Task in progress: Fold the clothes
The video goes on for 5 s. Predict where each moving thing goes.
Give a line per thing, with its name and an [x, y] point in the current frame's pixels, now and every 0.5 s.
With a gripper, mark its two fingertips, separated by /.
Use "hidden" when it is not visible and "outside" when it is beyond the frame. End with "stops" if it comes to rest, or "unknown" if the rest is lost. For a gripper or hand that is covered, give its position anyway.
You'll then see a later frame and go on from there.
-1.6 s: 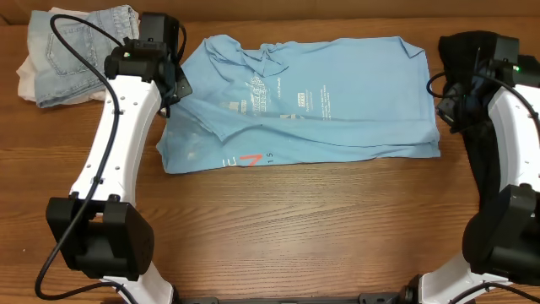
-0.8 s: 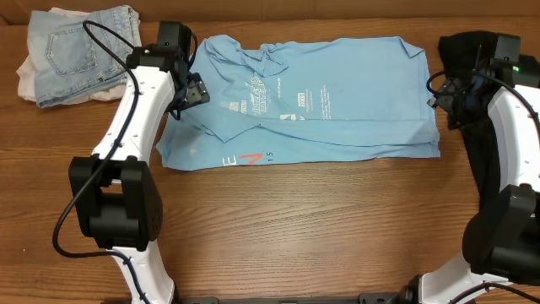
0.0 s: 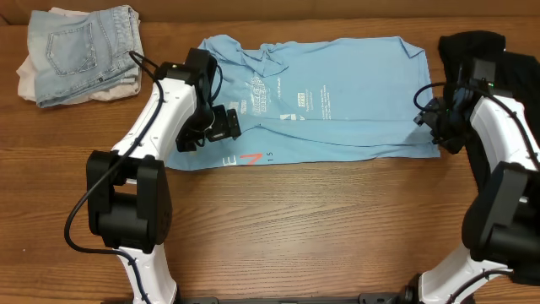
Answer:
robot's left gripper: [196, 149]/[234, 138] [191, 152]/[229, 142] [189, 152]/[227, 142] [190, 149]/[227, 140] [192, 140]/[229, 130] stops
robot's right gripper: [419, 124]/[441, 142] [413, 132]/[431, 148] [415, 128]/[430, 141] [420, 122]/[425, 127] [419, 104]/[428, 113] [422, 73]/[447, 94] [370, 112]/[396, 128] [360, 126]/[386, 143] [360, 130]/[382, 145] [368, 130]/[373, 133] [365, 109]/[380, 120]

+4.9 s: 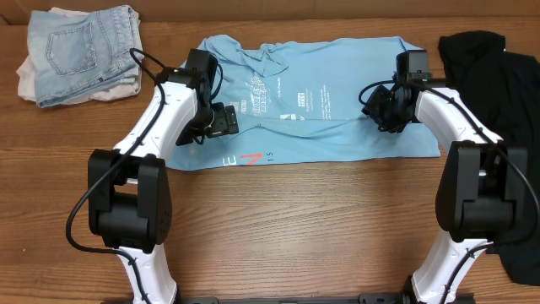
light blue t-shirt: [298, 104] [298, 104] [298, 104] [291, 106] [275, 112] [271, 114] [271, 114] [273, 115] [278, 116] stops
robot's left gripper: [192, 141]/[230, 132] [211, 137]/[230, 133] [266, 134]/[267, 133] [249, 146]/[249, 146] [212, 148]/[212, 148] [195, 132]/[227, 126] [169, 142]/[206, 131] [172, 149]/[199, 142] [168, 160]/[190, 154] [160, 165]/[175, 161] [151, 149]/[158, 147]
robot's right gripper: [364, 111]/[377, 120] [388, 118]/[404, 131] [403, 132]/[403, 132] [402, 139]/[402, 139] [398, 146]/[398, 146] [387, 145]/[387, 145] [365, 162]/[365, 162] [370, 168]/[371, 168] [407, 165]/[407, 166] [413, 165]/[413, 165] [419, 154]/[419, 154]

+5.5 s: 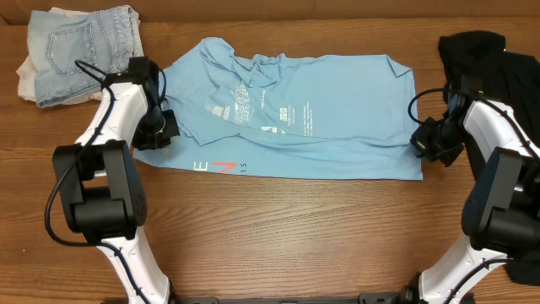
robot's left gripper: [163, 147]/[163, 147] [147, 161]/[148, 161] [147, 183]/[147, 183] [125, 159]/[130, 156] [189, 146]/[223, 131] [198, 145]/[225, 131] [211, 134]/[211, 134] [212, 114]/[212, 114] [212, 92]/[213, 92] [210, 88]/[239, 76] [223, 75]/[256, 68]
robot's right gripper: [417, 155]/[417, 155] [417, 156]/[417, 156] [417, 160]/[417, 160] [421, 157]/[423, 159] [402, 136]/[428, 160] [394, 137]/[423, 158] [394, 137]/[423, 158] [394, 137]/[423, 159] [394, 137]/[423, 159] [394, 137]/[423, 159] [374, 117]/[402, 139]

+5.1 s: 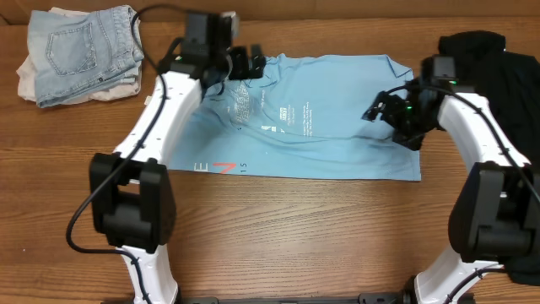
robot's left gripper: [228, 64]/[264, 60] [231, 62]/[267, 66] [231, 61]/[263, 64] [233, 71]/[262, 74] [236, 71]/[253, 72] [238, 74]/[247, 75] [238, 62]/[239, 62] [237, 67]/[238, 67] [236, 72]/[237, 73] [235, 76]/[236, 76] [235, 77]/[236, 77]
robot's right gripper: [365, 118]/[394, 138] [351, 123]/[382, 142] [352, 125]/[384, 143] [353, 126]/[385, 144] [356, 128]/[388, 145] [356, 128]/[389, 145] [357, 109]/[389, 125] [386, 50]/[421, 64] [390, 58]/[426, 66] [385, 61]/[418, 65] [384, 71]/[415, 73]

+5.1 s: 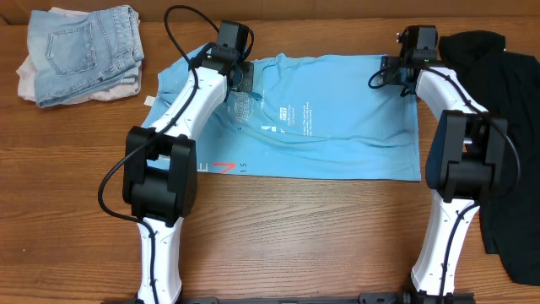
light blue t-shirt: [280, 117] [280, 117] [280, 116] [280, 116] [279, 120] [277, 126] [276, 133] [272, 136] [268, 139] stops
robot's left gripper: [235, 77]/[236, 77] [235, 77]/[236, 77] [235, 77]/[236, 77] [234, 75]/[235, 75] [209, 55]/[209, 55] [165, 77]/[165, 77] [180, 94]/[181, 94] [168, 109]/[169, 109] [164, 110]/[164, 110] [152, 138]/[187, 128] [171, 119]/[186, 115]
robot's right gripper: [386, 71]/[414, 72] [393, 70]/[410, 71] [401, 70]/[403, 70] [404, 70]/[404, 70] [407, 67]/[407, 67] [424, 84]/[424, 84] [433, 86]/[433, 86] [434, 99]/[434, 99] [426, 109]/[426, 110] [417, 126]/[420, 128] [404, 120]/[442, 139]

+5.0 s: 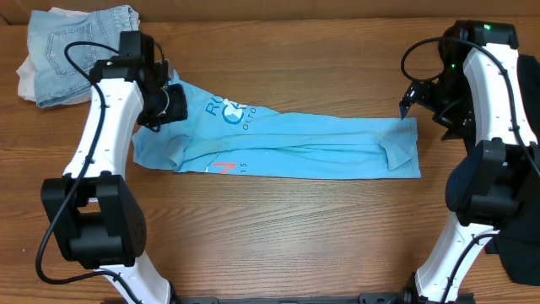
light blue t-shirt: [265, 141] [265, 141] [259, 141] [255, 142] [254, 142] [250, 143] [250, 143] [247, 144] [241, 147] stops
robot's left gripper: [171, 119]/[186, 115] [212, 138]/[223, 136] [173, 143]/[183, 139] [166, 145]/[180, 139] [164, 145]/[178, 139] [153, 126]/[154, 126] [228, 131]/[229, 131] [240, 159]/[242, 159] [190, 165]/[190, 165] [161, 141]/[176, 136] [154, 143]/[182, 134]
robot's right gripper: [404, 120]/[442, 139] [372, 118]/[412, 131] [360, 143]/[395, 151] [375, 148]/[383, 149] [385, 171]/[388, 171] [375, 166]/[402, 171] [373, 157]/[373, 157] [356, 170]/[357, 170] [377, 163]/[377, 163] [376, 157]/[376, 157] [349, 187]/[360, 187]

